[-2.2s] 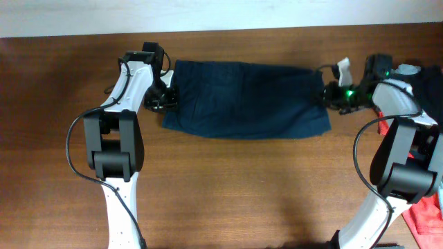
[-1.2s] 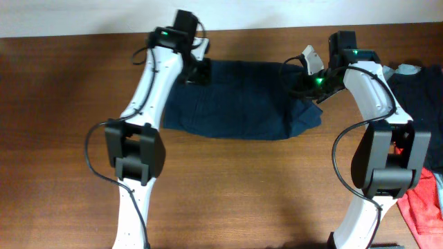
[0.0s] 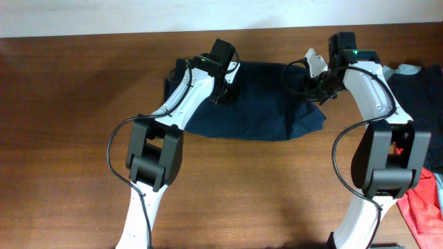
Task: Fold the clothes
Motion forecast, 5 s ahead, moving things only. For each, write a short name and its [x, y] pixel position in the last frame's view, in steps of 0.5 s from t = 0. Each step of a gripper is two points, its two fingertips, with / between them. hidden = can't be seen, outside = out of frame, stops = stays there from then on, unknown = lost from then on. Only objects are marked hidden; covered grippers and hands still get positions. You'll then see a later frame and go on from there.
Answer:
navy blue shorts: [242, 101] [242, 101] [243, 102] [245, 102] [245, 102] [244, 102] [242, 101] [234, 100] [227, 99] [220, 98] [210, 96]
robot's left gripper: [230, 99]/[230, 99] [243, 102]/[243, 102] [245, 106]/[245, 106] [244, 106]/[244, 106] [244, 106]/[244, 106] [244, 106]/[244, 106] [243, 106]/[243, 106] [243, 106]/[243, 106] [240, 86]/[240, 86] [182, 75]/[182, 75] [159, 79]/[159, 79]
robot's right gripper: [297, 97]/[297, 97] [297, 97]/[297, 97] [299, 98]/[299, 98] [314, 97]/[337, 104] [316, 129]/[334, 142] [303, 124]/[312, 134] [308, 118]/[310, 119] [308, 97]/[308, 97] [280, 93]/[280, 93] [247, 94]/[247, 93] [215, 101]/[216, 101]

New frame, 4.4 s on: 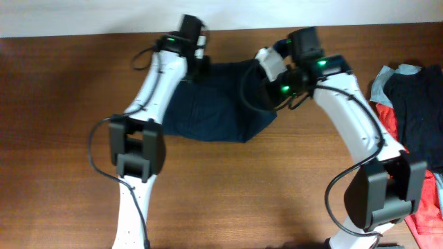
navy blue shorts: [221, 98] [212, 97] [203, 96] [200, 97] [196, 98] [195, 99] [195, 100] [195, 100] [195, 100] [195, 102] [194, 104]
robot's left gripper: [194, 75]/[194, 75] [162, 79]/[162, 79] [153, 82]/[153, 82] [151, 84]/[151, 84] [151, 85]/[151, 85] [149, 86]/[149, 86] [150, 71]/[150, 71] [183, 57]/[183, 57] [207, 69]/[207, 69] [202, 73]/[202, 73] [202, 79]/[202, 79]
robot's right gripper: [255, 93]/[255, 93] [221, 99]/[222, 99] [193, 112]/[193, 112] [186, 110]/[186, 110] [178, 113]/[178, 113] [163, 122]/[178, 100] [207, 94]/[216, 87] [241, 93]/[241, 93] [213, 102]/[213, 102] [201, 124]/[201, 123] [208, 135]/[208, 135]

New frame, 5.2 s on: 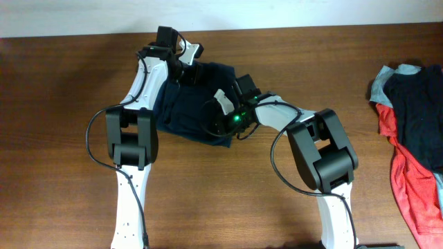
robot's left gripper: [202, 79]/[202, 79] [199, 49]/[199, 49] [181, 61]/[182, 61] [178, 82]/[179, 82] [179, 93]/[179, 93] [181, 68]/[181, 68] [191, 92]/[191, 92] [189, 107]/[189, 107] [185, 85]/[185, 85] [136, 81]/[165, 81] [131, 80]/[161, 81]
robot's right gripper: [208, 135]/[209, 135] [211, 137]/[211, 137] [228, 99]/[229, 99] [225, 103]/[225, 103] [222, 119]/[222, 119] [219, 107]/[219, 107] [221, 82]/[221, 82] [224, 89]/[224, 89] [228, 80]/[228, 80] [210, 108]/[210, 108] [204, 125]/[204, 125]

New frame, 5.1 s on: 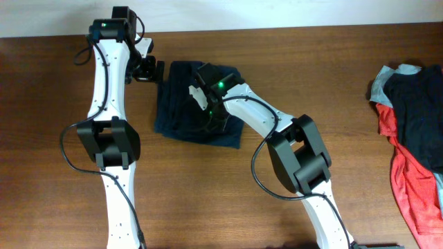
navy blue shorts: [200, 104] [212, 105] [212, 106] [212, 107] stops
robot's left gripper: [131, 80]/[161, 81] [131, 80]/[161, 81] [131, 80]/[161, 81] [131, 80]/[161, 81] [131, 80]/[161, 81] [131, 80]/[161, 81] [130, 80]/[161, 81] [131, 64]/[161, 66] [155, 82]/[179, 80] [169, 107]/[196, 106] [170, 116]/[196, 115]
robot's right gripper: [208, 125]/[208, 125] [224, 125]/[224, 125] [207, 86]/[207, 86] [219, 66]/[220, 66] [231, 92]/[231, 92] [236, 102]/[237, 102] [225, 84]/[228, 83] [280, 63]/[310, 64] [320, 62]/[350, 70] stops

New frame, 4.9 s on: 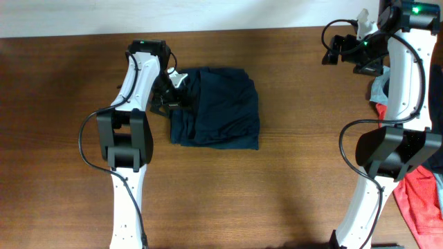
navy blue shorts: [214, 109] [216, 109] [218, 108] [222, 107] [222, 107] [222, 107] [222, 107] [222, 105] [220, 101] [210, 91] [160, 73]
robot's left gripper: [170, 116]/[196, 114] [176, 116]/[201, 114] [181, 113]/[206, 113] [188, 111]/[201, 112] [195, 111]/[196, 111] [195, 111]/[196, 111] [195, 111]/[196, 111] [195, 110]/[196, 110] [193, 104]/[195, 104] [181, 95]/[182, 95] [143, 78]/[144, 77]

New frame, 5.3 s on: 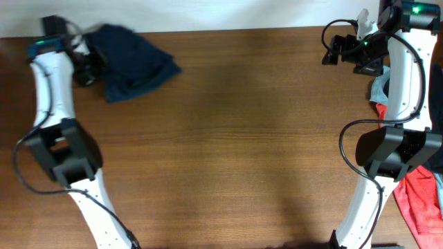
navy blue shorts: [129, 62] [64, 76] [70, 78] [72, 80] [74, 79] [78, 77] stops
robot's left gripper: [101, 73]/[102, 72] [46, 87]/[46, 85] [58, 98]/[59, 96] [60, 101]/[61, 99] [65, 98]/[65, 97] [75, 93]/[75, 91] [79, 106]/[79, 76] [78, 98]/[78, 65] [78, 69]/[81, 46] [121, 60]/[141, 38] [145, 61]/[171, 45]

